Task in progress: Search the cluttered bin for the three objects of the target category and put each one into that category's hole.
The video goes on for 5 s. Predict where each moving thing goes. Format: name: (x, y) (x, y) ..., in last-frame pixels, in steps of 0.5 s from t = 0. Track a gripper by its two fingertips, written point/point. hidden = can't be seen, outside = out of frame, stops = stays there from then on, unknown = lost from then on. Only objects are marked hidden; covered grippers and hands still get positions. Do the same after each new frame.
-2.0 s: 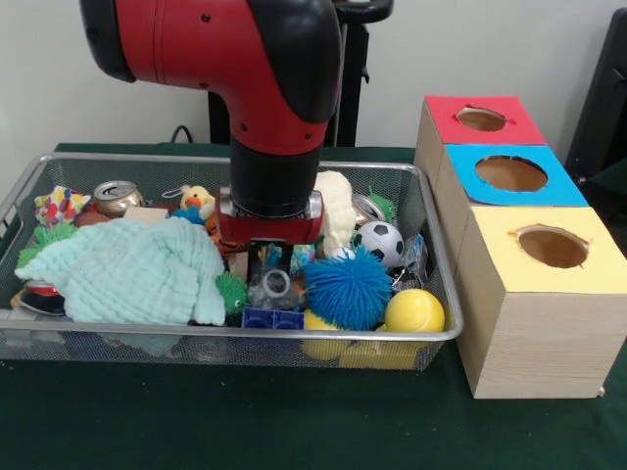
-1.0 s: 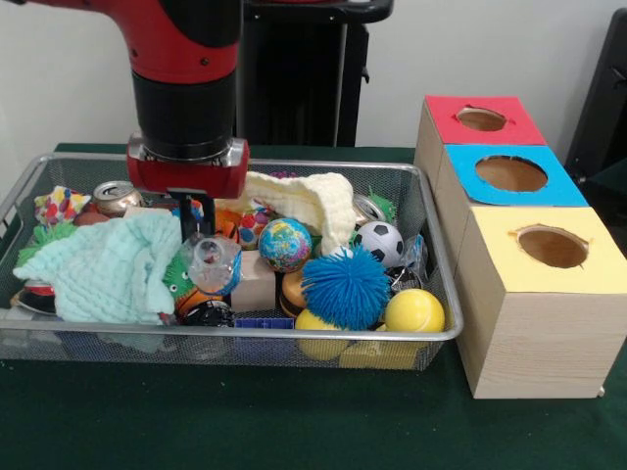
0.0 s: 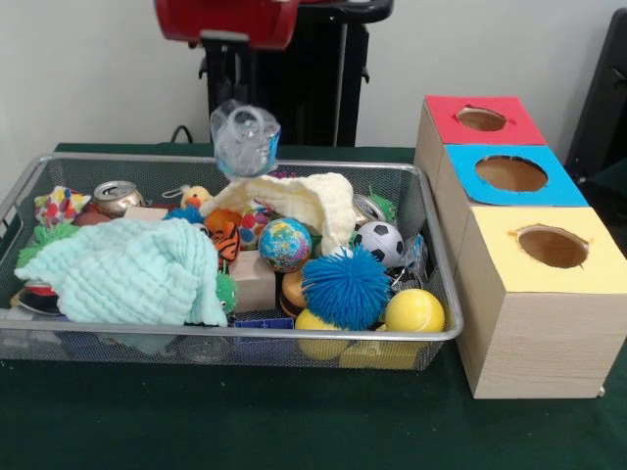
crushed clear plastic bottle: (245, 140) (307, 99) (347, 96) (367, 109) (415, 103) (433, 107) (439, 115) (471, 119) (493, 125) (484, 135) (503, 150)
black two-finger gripper: (225, 110)/(243, 110) (289, 67)/(307, 67) (329, 67)/(345, 67) (351, 86)/(368, 86) (396, 84)/(414, 84) (415, 89)/(431, 89) (421, 96)/(437, 96) (452, 99)/(469, 99) (476, 103)/(492, 103) (467, 115)/(484, 116) (487, 130)/(504, 131)

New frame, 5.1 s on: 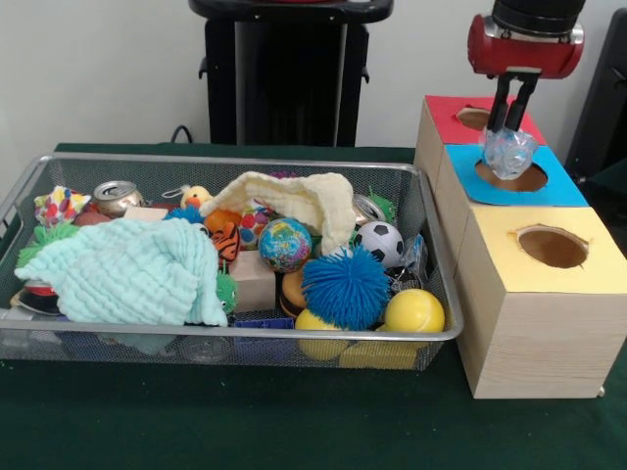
crushed clear plastic bottle: (508, 153) (513, 168) (512, 171) (513, 176) (510, 185) hidden hidden hidden hidden hidden hidden
black two-finger gripper: (493, 133)/(509, 134) (499, 148)/(515, 150) (501, 157)/(516, 159) (500, 165)/(516, 167) (492, 179)/(507, 181) (484, 223)/(500, 225) (484, 223)/(500, 225) (473, 221)/(515, 225) (470, 220)/(519, 225) (473, 206)/(524, 210) (479, 184)/(530, 191)

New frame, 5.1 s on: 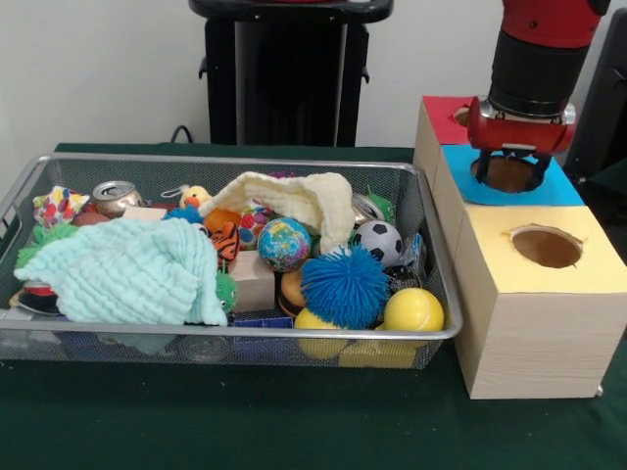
black two-finger gripper: (480, 182)/(531, 189) (476, 169)/(527, 174) (445, 116)/(499, 122) (374, 83)/(434, 92) (270, 107)/(331, 120) (181, 149)/(240, 163) (186, 172)/(245, 187) (209, 194)/(268, 206) (237, 201)/(295, 210) (272, 206)/(329, 213) (323, 206)/(377, 211)

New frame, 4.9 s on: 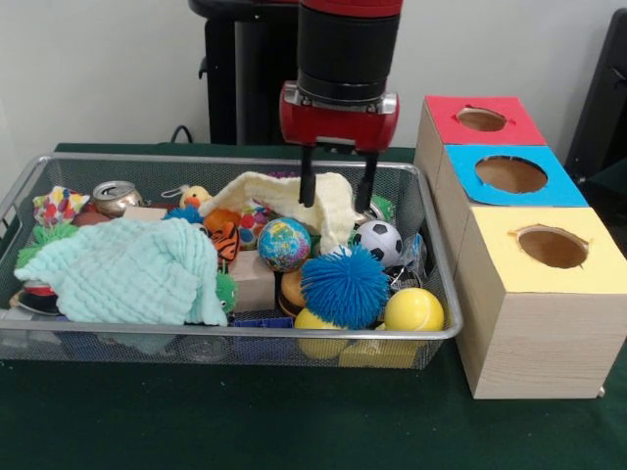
black two-finger gripper: (307, 207)/(361, 212) (362, 205)/(416, 209) (390, 207)/(444, 211) (393, 222)/(446, 226) (391, 234)/(442, 236) (380, 237)/(430, 239) (359, 239)/(408, 241) (355, 241)/(405, 243) (363, 238)/(411, 240) (369, 238)/(417, 240) (372, 245)/(421, 247)

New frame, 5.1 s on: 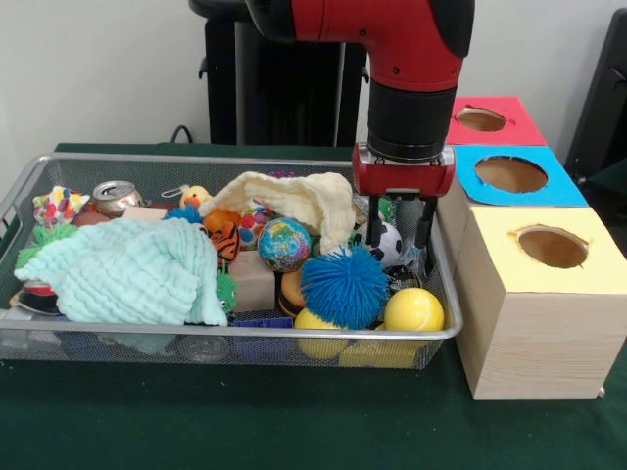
cream cloth: (297, 203) (297, 203) (297, 203) (297, 203) (297, 203) (297, 203) (297, 203) (297, 203) (299, 202) (305, 202) (315, 203)
black two-finger gripper: (372, 246)/(421, 248) (393, 241)/(440, 243) (394, 241)/(441, 243) (394, 241)/(441, 243) (393, 242)/(440, 243) (391, 242)/(438, 244) (359, 241)/(407, 245) (335, 235)/(384, 239) (337, 229)/(384, 233) (349, 224)/(394, 227) (366, 225)/(408, 229)

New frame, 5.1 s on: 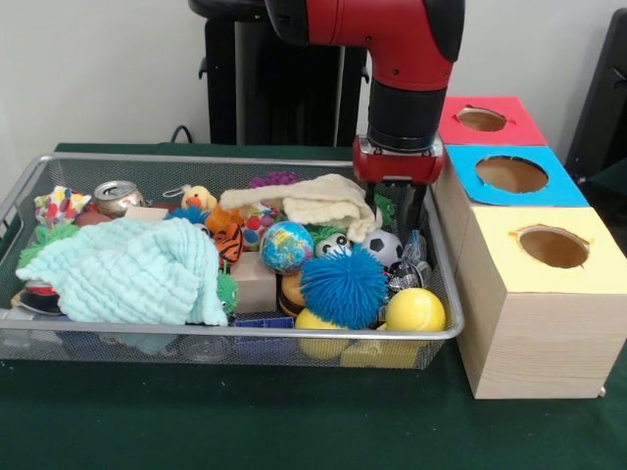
blue spiky ball: (344, 287) (343, 287) (340, 286) (338, 284) (335, 281) (327, 279) (321, 278) (321, 277) (304, 275) stops
globe ball: (287, 248) (287, 249) (287, 251) (287, 250) (286, 250) (279, 250) (273, 250) (273, 250) (260, 248) stops
black two-finger gripper: (369, 225)/(411, 229) (367, 233)/(408, 238) (365, 240)/(406, 245) (368, 237)/(409, 243) (375, 233)/(417, 240) (378, 247)/(422, 253) (378, 260)/(424, 265) (378, 261)/(424, 267) (378, 277)/(424, 282) stops

